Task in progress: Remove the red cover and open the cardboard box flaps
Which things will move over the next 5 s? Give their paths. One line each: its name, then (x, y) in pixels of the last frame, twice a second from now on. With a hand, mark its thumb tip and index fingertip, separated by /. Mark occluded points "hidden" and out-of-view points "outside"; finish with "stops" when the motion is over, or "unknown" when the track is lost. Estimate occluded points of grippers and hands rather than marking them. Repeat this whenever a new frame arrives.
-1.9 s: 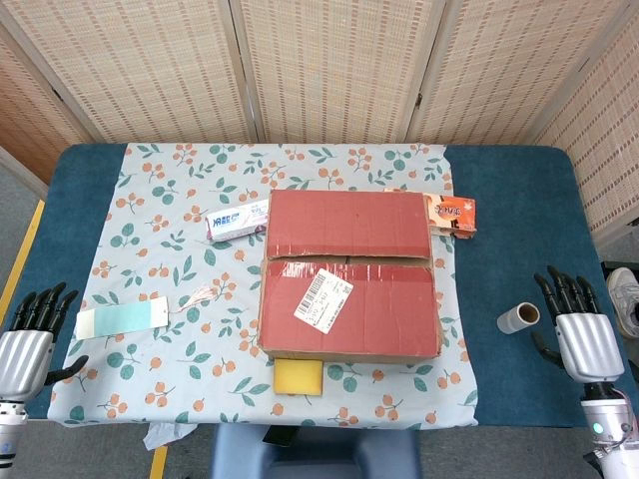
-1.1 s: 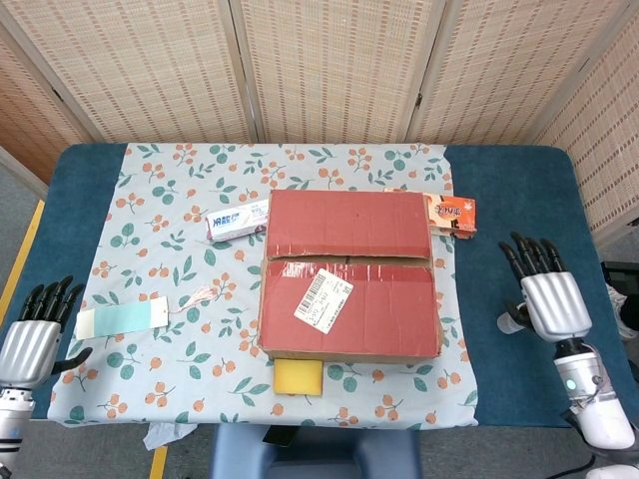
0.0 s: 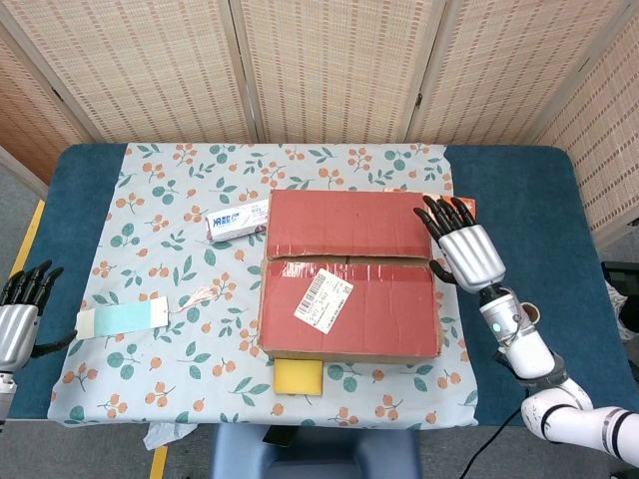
left robot hand: (77, 332)/(63, 268) (73, 332)/(55, 267) (70, 328)/(54, 264) (68, 323)/(53, 260) (75, 323)/(62, 261) (79, 321)/(68, 261) (79, 319)/(69, 263) stops
right robot hand: (431, 262)/(414, 209) (419, 255)/(402, 197) (419, 216)/(405, 149) (424, 152)/(420, 88) (421, 197)/(413, 134) (418, 244)/(405, 183) (419, 276)/(396, 221) (420, 289)/(392, 237) (425, 294)/(396, 242) (438, 314)/(401, 252) (439, 371)/(393, 294)

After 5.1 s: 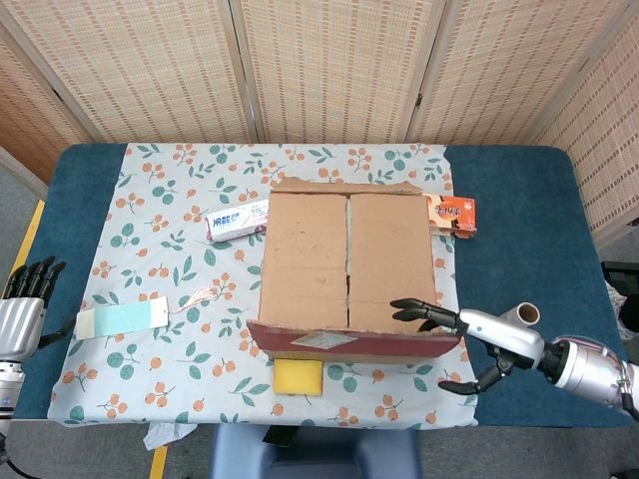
left robot hand: (76, 316)/(66, 262) (82, 319)/(76, 266) (81, 319)/(74, 265) (78, 320)/(69, 266) (75, 323)/(66, 267) (72, 322)/(62, 267) (69, 321)/(57, 265) (66, 318)/(54, 264) (66, 317)/(54, 263) (73, 319)/(65, 264) (84, 319)/(81, 268)
right robot hand: (438, 384)/(390, 303) (453, 442)/(407, 370) (443, 360)/(411, 298) (403, 291)/(381, 266) (350, 281)/(346, 257) (345, 270)/(346, 260) (338, 266)/(340, 260) (345, 263)/(349, 259) (361, 252)/(355, 250) (413, 246)/(407, 233) (483, 254)/(482, 243)

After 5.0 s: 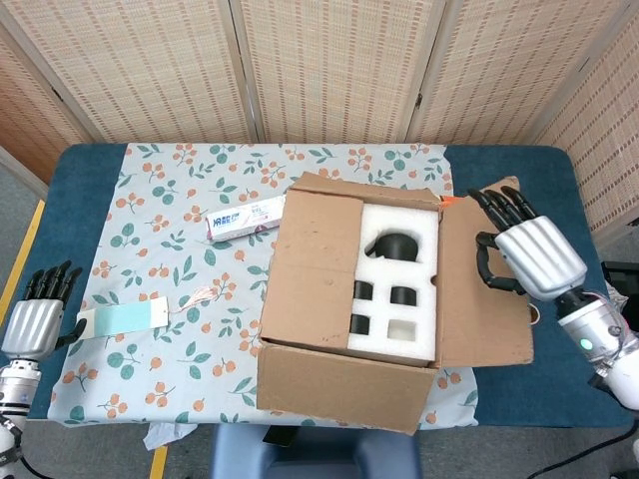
left robot hand: (84, 319)/(81, 268) (90, 319)/(87, 268) (132, 298)/(144, 265) (209, 273)/(230, 273) (282, 270)/(295, 272) (322, 282)/(332, 283) (348, 270)/(354, 270) (354, 276)/(359, 278) (357, 284)/(363, 282) (349, 281)/(355, 279) (347, 259)/(354, 257)
right robot hand: (481, 253)/(480, 242) (515, 267)/(514, 257) (560, 287)/(543, 276) (600, 301)/(576, 285) outside outside outside outside outside outside outside

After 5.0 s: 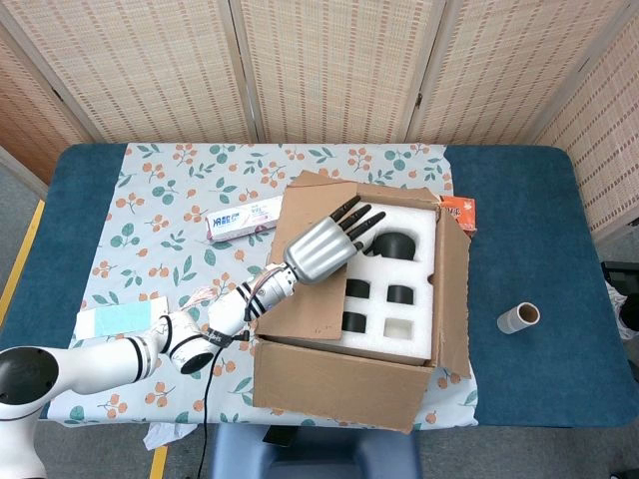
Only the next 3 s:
left robot hand: (346, 257)/(353, 255) (332, 249)/(336, 234) (303, 226)/(309, 215) (268, 196)/(274, 186) (217, 180)/(226, 166) (168, 190)/(191, 147) (84, 279)/(80, 227)

